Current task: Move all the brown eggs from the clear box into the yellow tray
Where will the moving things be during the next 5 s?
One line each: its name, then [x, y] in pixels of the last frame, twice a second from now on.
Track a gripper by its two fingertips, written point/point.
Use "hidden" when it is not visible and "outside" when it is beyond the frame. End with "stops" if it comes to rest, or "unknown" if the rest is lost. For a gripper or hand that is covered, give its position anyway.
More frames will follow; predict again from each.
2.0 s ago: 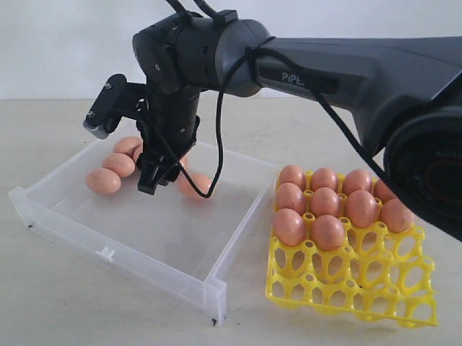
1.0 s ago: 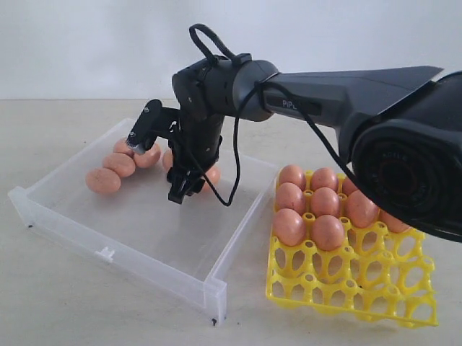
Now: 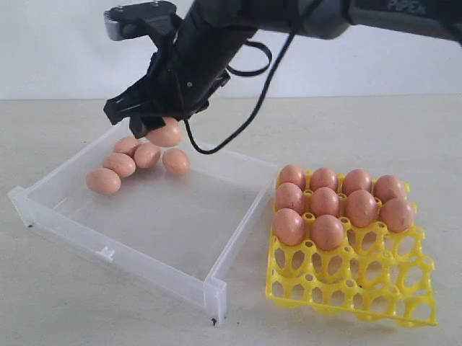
brown egg: [164, 132] hidden [383, 181] [364, 223] [364, 236] [367, 239] [367, 239] [367, 239] [367, 239] [367, 239] hidden
brown egg: [103, 181] [103, 181] [103, 181] [103, 181] [103, 181] [103, 181] [103, 181] [103, 181] [103, 181] [103, 181] [93, 189]
clear plastic box: [150, 211] [150, 211] [150, 211] [150, 211] [150, 211] [150, 211] [150, 211] [150, 211] [150, 211] [150, 211] [144, 220]
robot's right gripper: [135, 135]/[166, 123] [381, 91]/[422, 102] [359, 156]/[374, 157] [343, 219]/[356, 204] [341, 216]/[356, 200] [326, 170]/[332, 165] [209, 89]/[209, 89] [223, 112]/[223, 112] [166, 203]/[167, 203] [146, 231]/[147, 231] [143, 236]/[143, 236]

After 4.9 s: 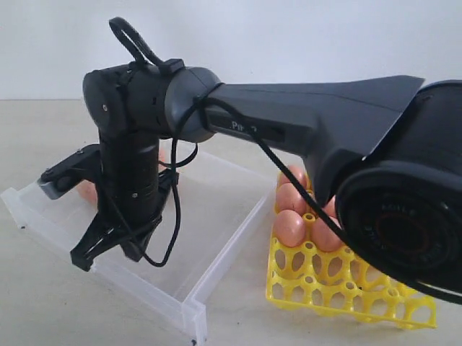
brown egg: hidden [162, 186] [145, 182] [135, 181] [127, 181] [126, 181] [141, 175] [181, 160] [354, 167] [393, 209] [393, 235]
brown egg: [92, 190] [97, 187] [105, 180] [102, 179] [98, 178] stops
robot's right gripper: [130, 257]/[131, 257] [151, 180]/[177, 162] [130, 174]/[167, 167] [115, 177]/[151, 176] [109, 165]/[146, 169] [109, 175]/[143, 182] [108, 168]/[139, 173] [105, 154]/[142, 145] [378, 140]/[413, 131] [395, 209]/[425, 194] [378, 240]/[402, 225]

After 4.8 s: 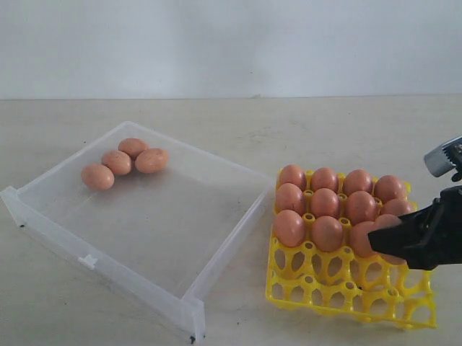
brown egg: [391, 239] [395, 230] [400, 222] [402, 243] [403, 243] hidden hidden hidden hidden hidden hidden
brown egg: [116, 163] [116, 163] [116, 163] [116, 163] [116, 163] [116, 163] [116, 163] [116, 163] [117, 163] [119, 165] [145, 179]
brown egg: [152, 161] [152, 161] [152, 161] [152, 161] [152, 161] [152, 161] [152, 161] [152, 162] [153, 162] [153, 162] [169, 185]
robot's right gripper: [372, 240]/[394, 226] [390, 239]/[415, 223] [388, 223]/[415, 209] [382, 216]/[421, 200] [275, 88]/[275, 88] [120, 198]/[120, 198] [85, 176]/[111, 163] [63, 145]/[100, 128] [77, 171]/[111, 150] [75, 167]/[105, 141] [83, 194]/[112, 169]

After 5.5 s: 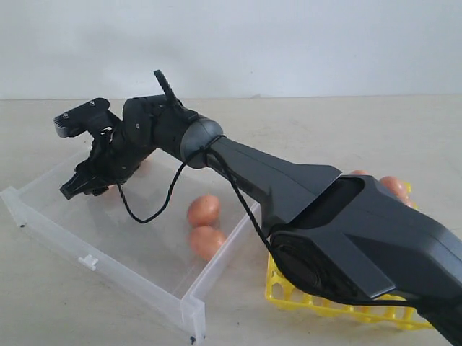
brown egg: [105, 178] [53, 115] hidden hidden hidden hidden hidden [226, 129] [289, 235] [293, 239] [283, 241]
brown egg: [204, 211] [155, 217] [216, 216] [225, 212] [211, 198] [194, 182] [189, 174] stops
brown egg: [207, 243] [223, 226] [211, 236] [207, 238] [215, 231] [226, 223] [233, 211] [242, 198] stops
robot's right gripper: [84, 188]/[107, 173] [24, 117]/[58, 109] outside outside outside outside outside [234, 134]/[258, 130] [271, 255]/[284, 241] [275, 253]/[287, 231] [273, 245]/[286, 224]

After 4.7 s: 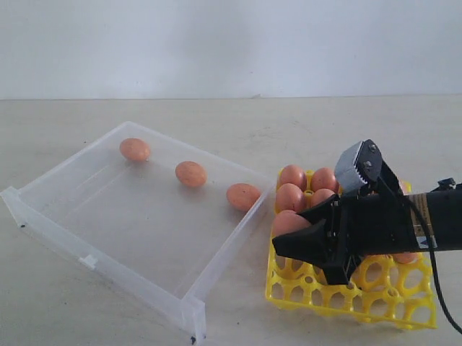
brown egg: [292, 231] [277, 248] [282, 246] [284, 256] stops
brown egg: [191, 174] [191, 174] [191, 174] [191, 174] [191, 174] [191, 174] [191, 174] [191, 174] [190, 175] [190, 178] [161, 135]
robot's right gripper: [274, 244]/[287, 223] [260, 263]/[272, 237] [264, 260]/[279, 236] [261, 264]/[280, 232] [229, 221]/[247, 193] [108, 93]/[108, 93] [148, 177]/[173, 149] [156, 173]/[186, 148] [158, 186]/[186, 161] [172, 185]/[199, 160] [167, 183]/[189, 166]

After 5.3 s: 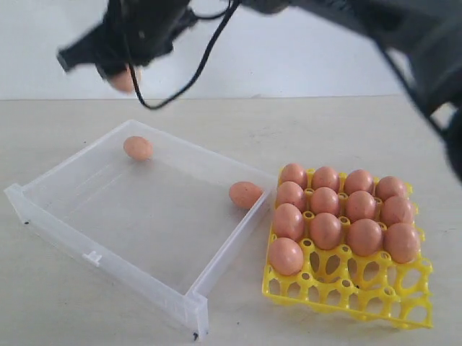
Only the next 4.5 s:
brown egg: [123, 76] [300, 67] [376, 49] [295, 106] [335, 201] [334, 235] [326, 246] [321, 253] [324, 259] [327, 265]
robot's right gripper: [98, 64]/[131, 52] outside [386, 41]/[421, 37] [247, 58]/[258, 64] [329, 199]/[343, 194] [322, 254]/[339, 233] [317, 247]/[335, 227] [310, 253]/[327, 235] [307, 248]/[327, 229] [286, 172]/[303, 153]

